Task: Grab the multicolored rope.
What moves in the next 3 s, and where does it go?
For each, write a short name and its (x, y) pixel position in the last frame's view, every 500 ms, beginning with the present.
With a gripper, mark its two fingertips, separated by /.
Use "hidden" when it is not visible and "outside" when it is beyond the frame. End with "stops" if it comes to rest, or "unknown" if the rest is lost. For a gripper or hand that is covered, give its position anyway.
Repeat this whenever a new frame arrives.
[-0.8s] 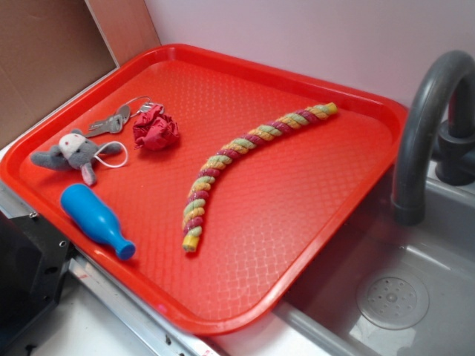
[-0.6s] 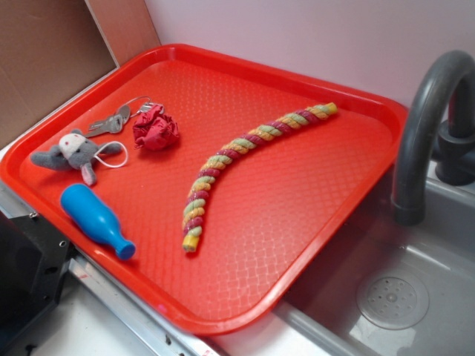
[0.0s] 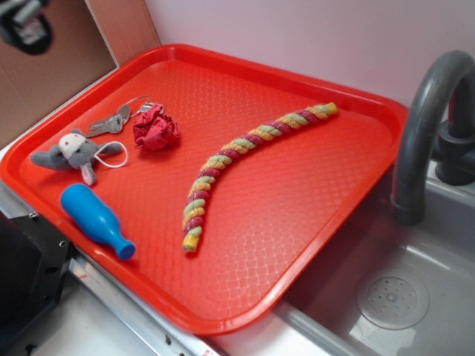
multicolored rope: (232, 151) (232, 151) (232, 151) (232, 151) (237, 153) (226, 151) (196, 122)
robot's right gripper: (6, 30)/(39, 44) (130, 68)/(168, 79) (203, 110)/(243, 129) (227, 138)/(263, 161) (241, 140)/(273, 162) (254, 147)/(270, 158) (206, 110)/(218, 118)

